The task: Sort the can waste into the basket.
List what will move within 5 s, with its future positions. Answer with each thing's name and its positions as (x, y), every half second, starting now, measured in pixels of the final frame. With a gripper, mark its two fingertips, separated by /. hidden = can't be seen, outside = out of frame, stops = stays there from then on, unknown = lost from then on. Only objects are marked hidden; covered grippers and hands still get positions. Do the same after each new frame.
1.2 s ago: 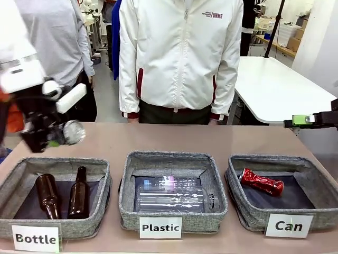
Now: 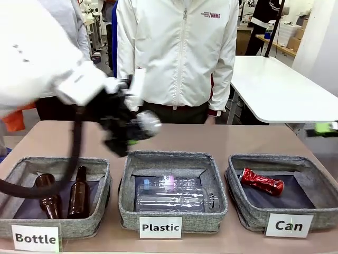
black and silver can: (140, 126) (205, 141) (270, 155) (308, 165) (299, 175) (275, 197) stops
robot's left gripper: (140, 147)/(141, 142) (245, 153)/(246, 149) (290, 166)/(291, 162) (294, 179)/(296, 162) (292, 182)/(295, 160) (286, 180)/(289, 158) (256, 153)/(258, 134) (192, 132)/(193, 116) (192, 132)/(193, 116) (180, 122)/(177, 111) (177, 117)/(177, 112)
robot's right gripper: (306, 135)/(315, 129) outside outside outside outside outside outside (298, 132)/(307, 119) (246, 132)/(249, 119) (246, 132)/(248, 118) (259, 133)/(263, 117)

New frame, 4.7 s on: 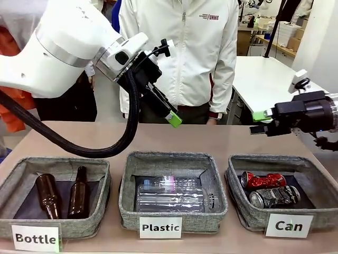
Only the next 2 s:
robot's left gripper: (180, 124)/(178, 113) (153, 93)/(154, 99) (63, 77)/(72, 98) (42, 108)/(55, 127) (45, 100)/(57, 120)
robot's right gripper: (251, 131)/(254, 117) (253, 136)/(256, 121) (238, 130)/(240, 115) (235, 129)/(237, 114) (235, 129)/(237, 114)

